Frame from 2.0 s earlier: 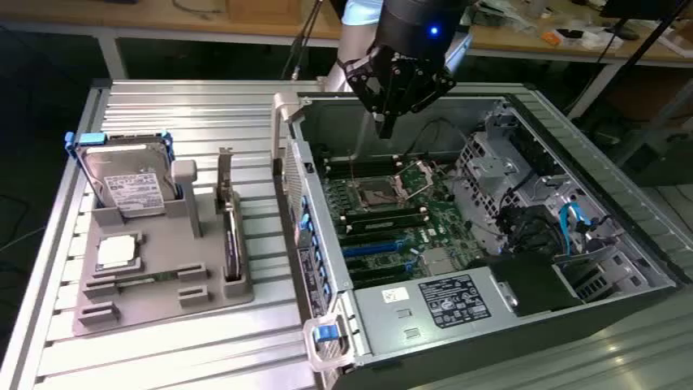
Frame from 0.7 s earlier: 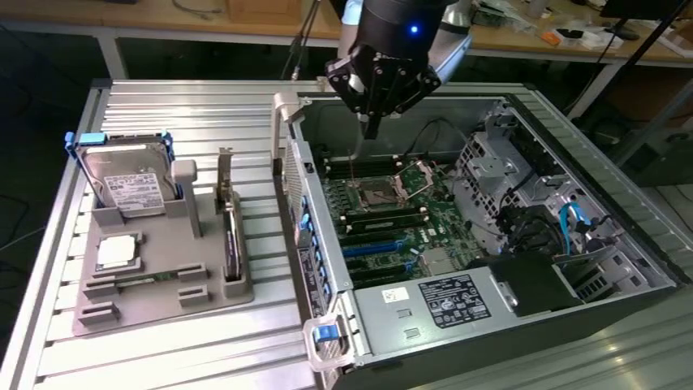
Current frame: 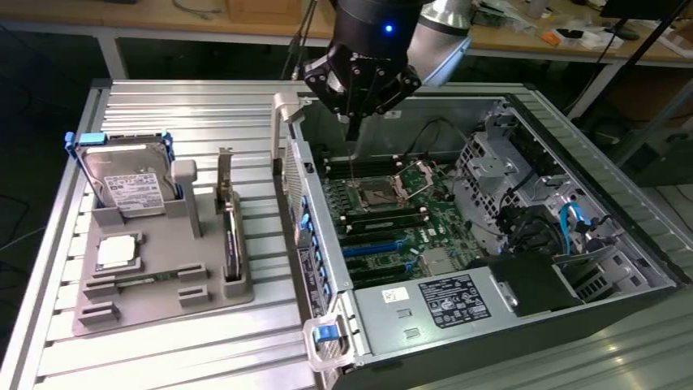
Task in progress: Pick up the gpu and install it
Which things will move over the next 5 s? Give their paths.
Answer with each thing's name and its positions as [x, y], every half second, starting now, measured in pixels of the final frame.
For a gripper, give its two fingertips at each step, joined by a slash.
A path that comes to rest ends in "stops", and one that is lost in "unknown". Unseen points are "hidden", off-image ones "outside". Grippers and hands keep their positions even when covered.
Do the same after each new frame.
gripper: [351, 134]/[350, 134] [339, 135]/[339, 135] [320, 137]/[320, 137] [306, 139]/[306, 139] [291, 141]/[290, 141] [276, 142]/[275, 142] [261, 144]/[260, 144] [245, 146]/[244, 146] [237, 148]/[236, 148] [230, 150]/[230, 150] [223, 152]/[222, 152]

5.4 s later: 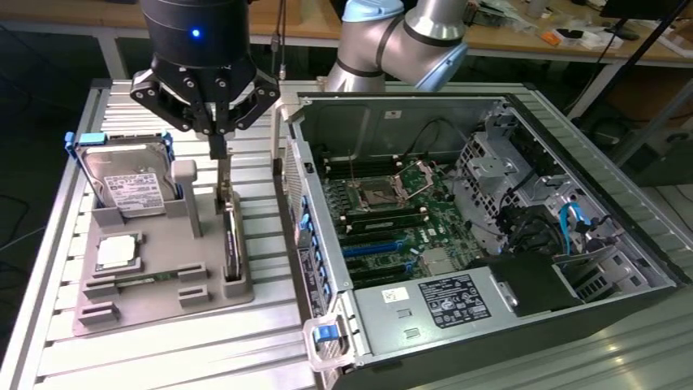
gripper: [221, 153]/[220, 153] [221, 153]/[220, 153] [221, 153]/[220, 153] [227, 153]/[214, 153] [237, 152]/[204, 154] [245, 158]/[196, 161] [247, 162]/[195, 165] [247, 167]/[195, 171] [240, 175]/[203, 177] [238, 180]/[206, 182] [236, 185]/[205, 187]

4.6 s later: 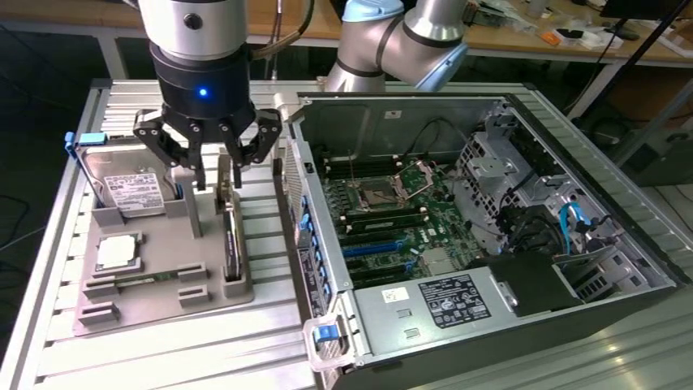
gripper: [237, 181]/[206, 184] [236, 186]/[204, 188] [240, 188]/[198, 191] [239, 192]/[196, 194] [238, 195]/[195, 198] [239, 199]/[196, 202] [242, 198]/[199, 202] [246, 198]/[204, 203] [246, 200]/[205, 205] [247, 204]/[206, 209] [247, 207]/[206, 213]

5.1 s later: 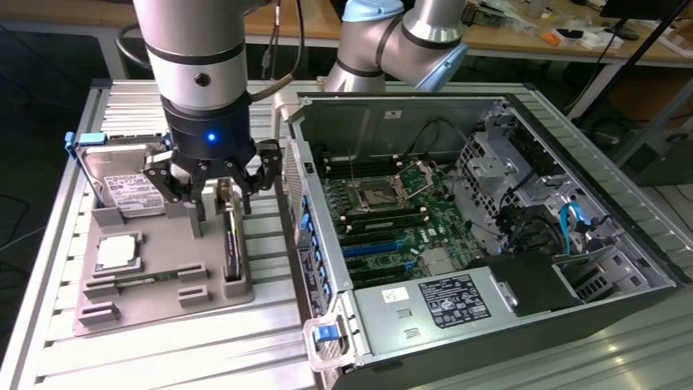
gripper: [247, 208]/[206, 214] [247, 211]/[207, 218] [247, 215]/[208, 221] [247, 218]/[208, 223] [248, 221]/[209, 225] [248, 224]/[210, 228] stops

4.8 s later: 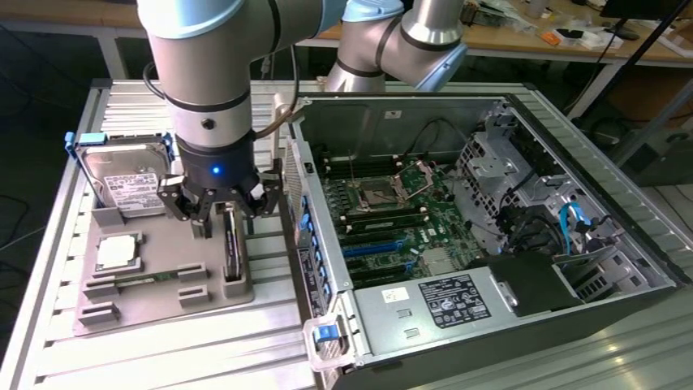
gripper: [251, 227]/[213, 230] [251, 225]/[214, 228] [251, 225]/[214, 228] [250, 225]/[214, 228] [243, 226]/[222, 228] [239, 227]/[226, 228] [239, 227]/[226, 228] [239, 227]/[226, 228] [239, 226]/[226, 227] [239, 224]/[225, 226] [238, 220]/[225, 221]

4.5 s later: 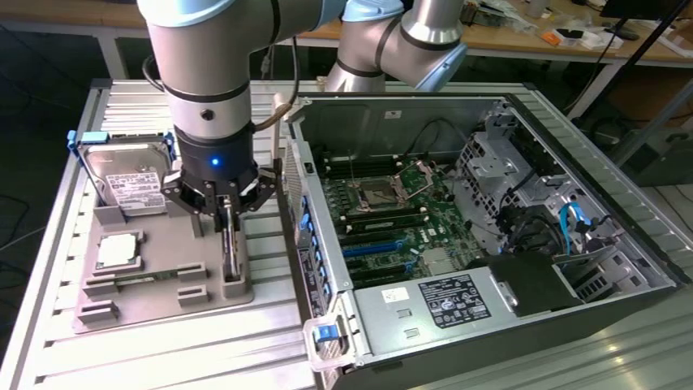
graphics card with metal bracket: [228, 220] [228, 216] [228, 212] [227, 207] [227, 203] [226, 199] [225, 196] [225, 194] [224, 192] [224, 188] [224, 184]
gripper: [239, 224]/[225, 226] [238, 220]/[225, 221] [238, 215]/[224, 216] [237, 211]/[223, 212] [237, 206]/[223, 207] [237, 202]/[222, 203] [236, 199]/[222, 200] [236, 197]/[222, 198] [236, 195]/[221, 196] [235, 191]/[221, 192] [235, 185]/[220, 186]

